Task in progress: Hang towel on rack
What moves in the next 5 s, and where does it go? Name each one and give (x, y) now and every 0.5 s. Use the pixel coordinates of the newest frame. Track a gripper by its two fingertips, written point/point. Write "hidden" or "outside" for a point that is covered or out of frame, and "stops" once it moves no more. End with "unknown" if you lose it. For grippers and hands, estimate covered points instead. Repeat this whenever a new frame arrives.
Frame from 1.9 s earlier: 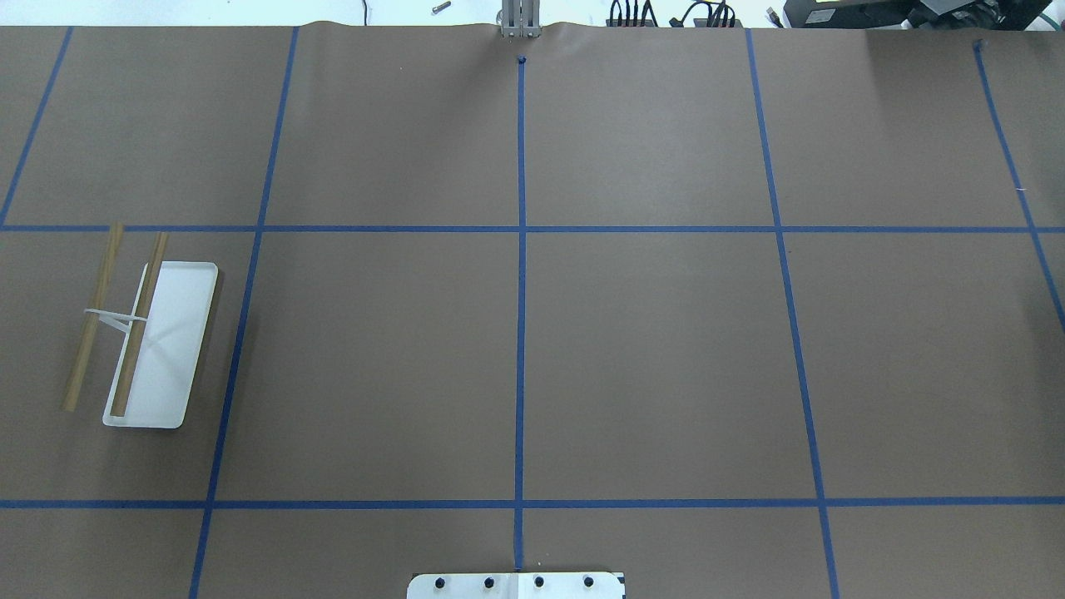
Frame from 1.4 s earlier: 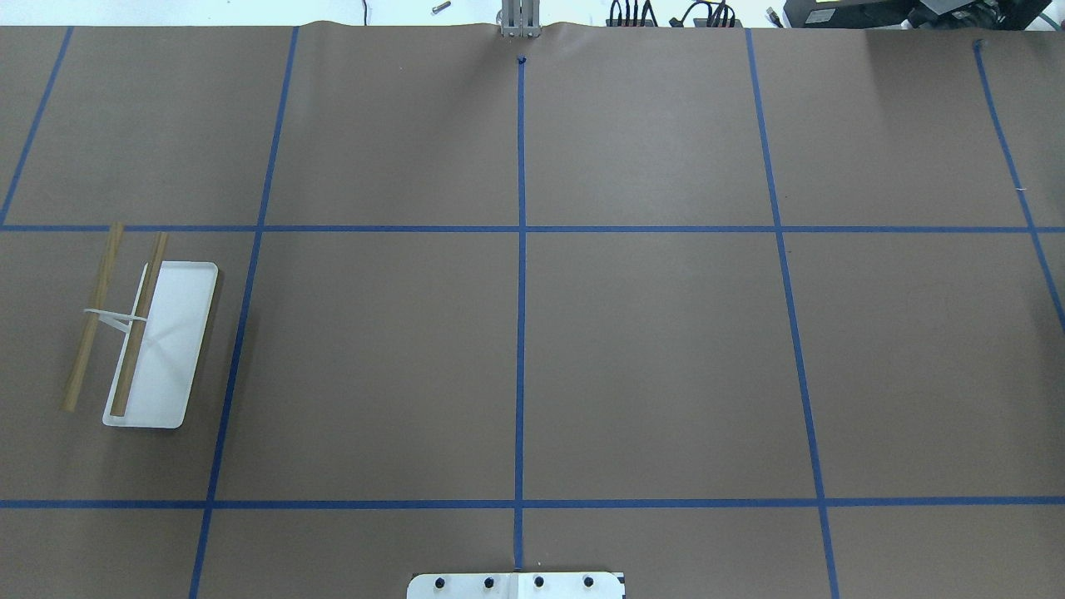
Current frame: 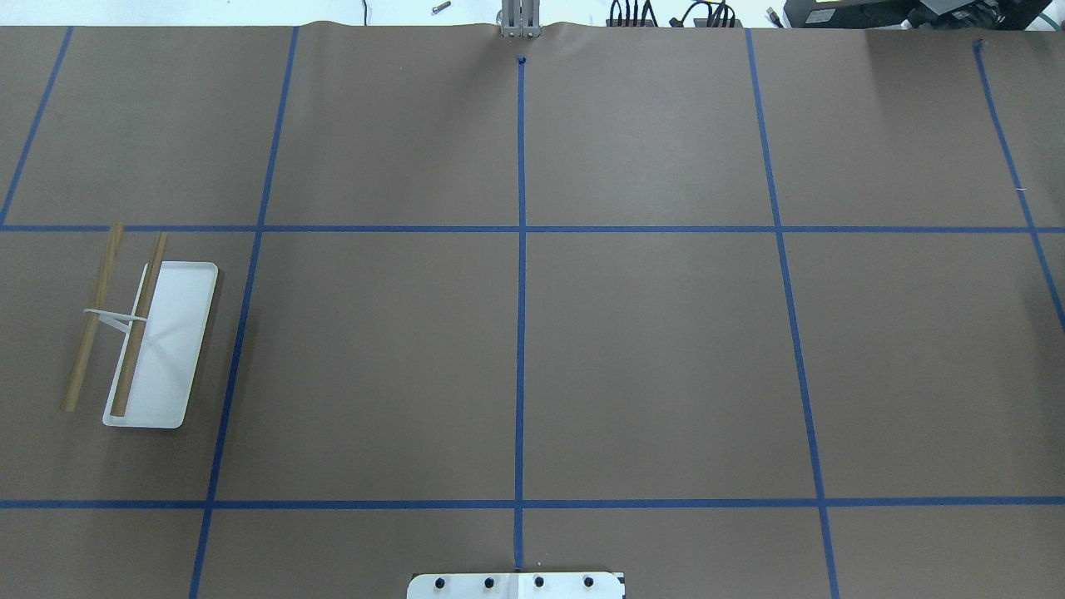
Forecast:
grey and blue towel: hidden (1063, 266) (1031, 188) (984, 104) (915, 64) (829, 80) (739, 106) (671, 124) (631, 137) (615, 146) (617, 146)
robot's left gripper: outside outside outside outside/(0, 46) (106, 71)/(163, 27) (238, 101)/(288, 45) (345, 123)/(384, 58) (435, 152)/(463, 81) (463, 159)/(489, 90) (442, 162)/(485, 98) (466, 175)/(498, 107)
robot's right gripper: outside outside outside outside outside (881, 9)/(882, 9) (770, 46)/(771, 46) (688, 55)/(689, 55) (640, 73)/(640, 73) (621, 82)/(622, 82) (621, 80)/(621, 81)

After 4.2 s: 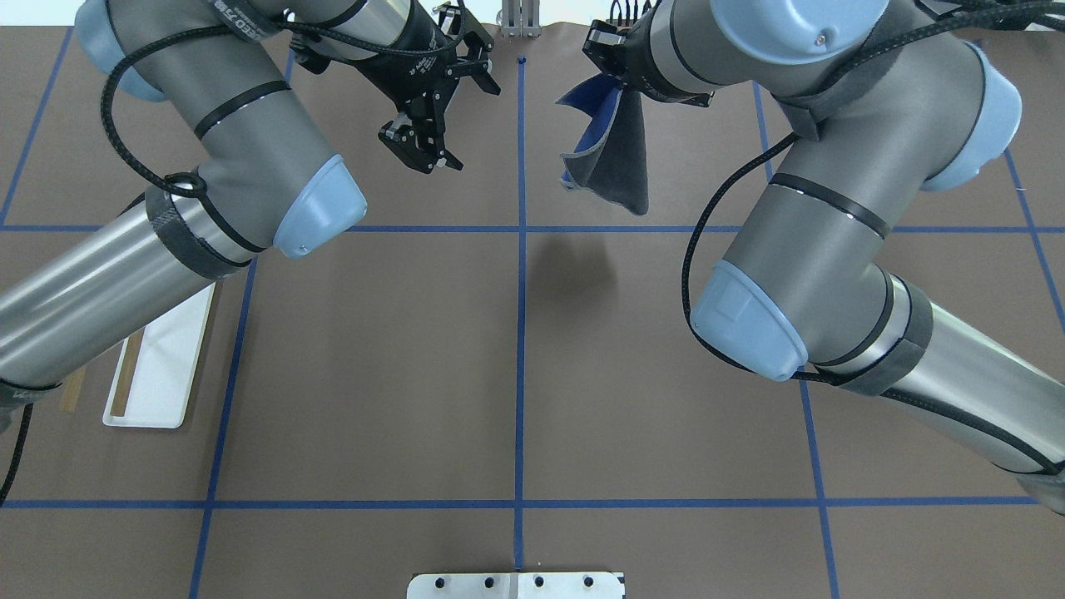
robot's left gripper: (457, 162)/(491, 95) (446, 166)/(488, 102) (487, 171)/(514, 100) (533, 157)/(550, 80) (547, 154)/(557, 79) (547, 157)/(557, 81) (555, 155)/(562, 79) (560, 159)/(565, 88) (559, 134)/(560, 130) (558, 140)/(560, 126) (547, 166)/(559, 86)
robot's right gripper: (624, 80)/(625, 81) (621, 82)/(622, 82) (619, 81)/(620, 81) (614, 84)/(614, 84) (610, 78)/(611, 78) (607, 84)/(608, 85) (601, 83)/(602, 83) (598, 78)/(598, 79) (615, 80)/(615, 81) stops

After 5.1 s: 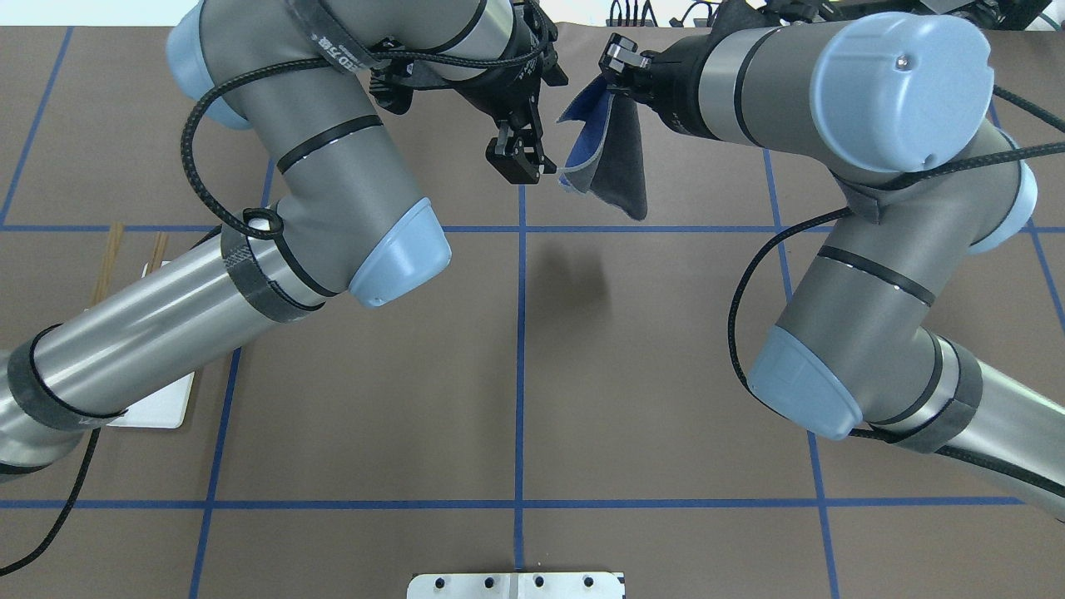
grey and blue towel: (607, 150) (603, 148) (599, 151) (596, 148) (601, 153) (608, 153) (612, 155) (566, 185) (542, 161) (425, 209) (328, 222)
robot's left gripper: (547, 166)/(558, 86) (549, 167)/(557, 88) (557, 165)/(564, 86) (563, 166)/(568, 90) (571, 175)/(575, 103) (579, 144)/(580, 138) (582, 139)/(582, 137) (568, 127)/(568, 126) (496, 129)/(496, 128) (401, 156)/(401, 155) (298, 170)/(299, 169)
robot's right gripper: (615, 82)/(616, 82) (611, 79)/(612, 80) (605, 83)/(606, 83) (602, 82)/(602, 83) (601, 80)/(601, 81) (604, 81)/(605, 81) (605, 80)/(606, 81) (606, 75)/(642, 96) (662, 85)/(732, 117) (791, 86)/(868, 92) (936, 87)/(1011, 78)

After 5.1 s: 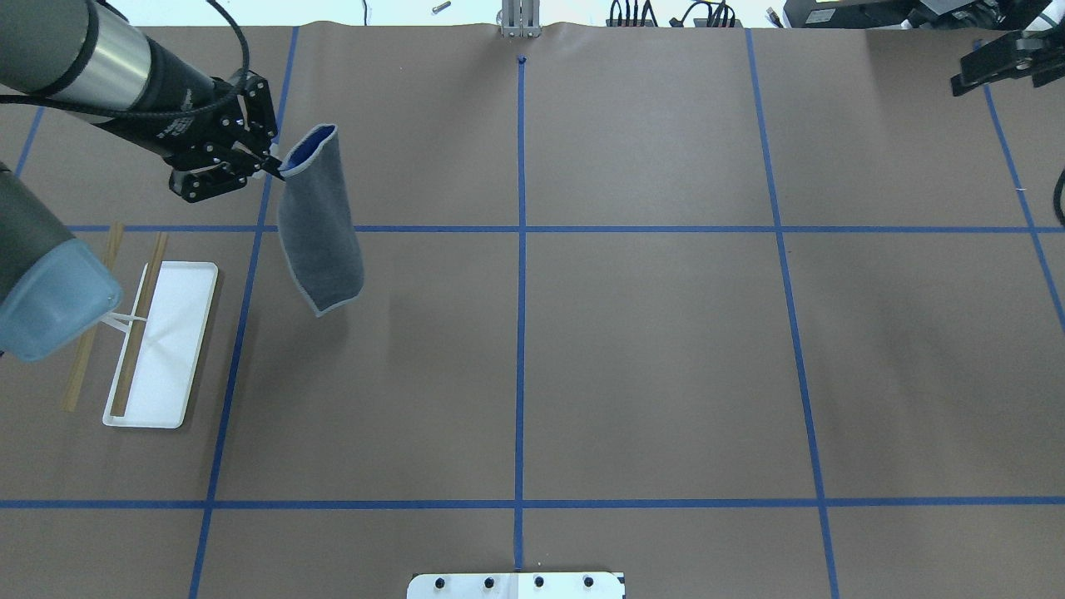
grey and blue towel: (318, 223) (247, 240) (165, 271) (128, 289) (106, 293) (96, 292) (111, 297) stops
robot's left gripper: (285, 172)/(286, 171) (169, 200)/(170, 199) (87, 250)/(88, 250) (30, 285)/(31, 285) outside outside outside/(8, 272) outside outside outside outside
robot's right gripper: (954, 86)/(1029, 77) (1063, 111)/outside outside outside outside outside outside outside outside outside outside

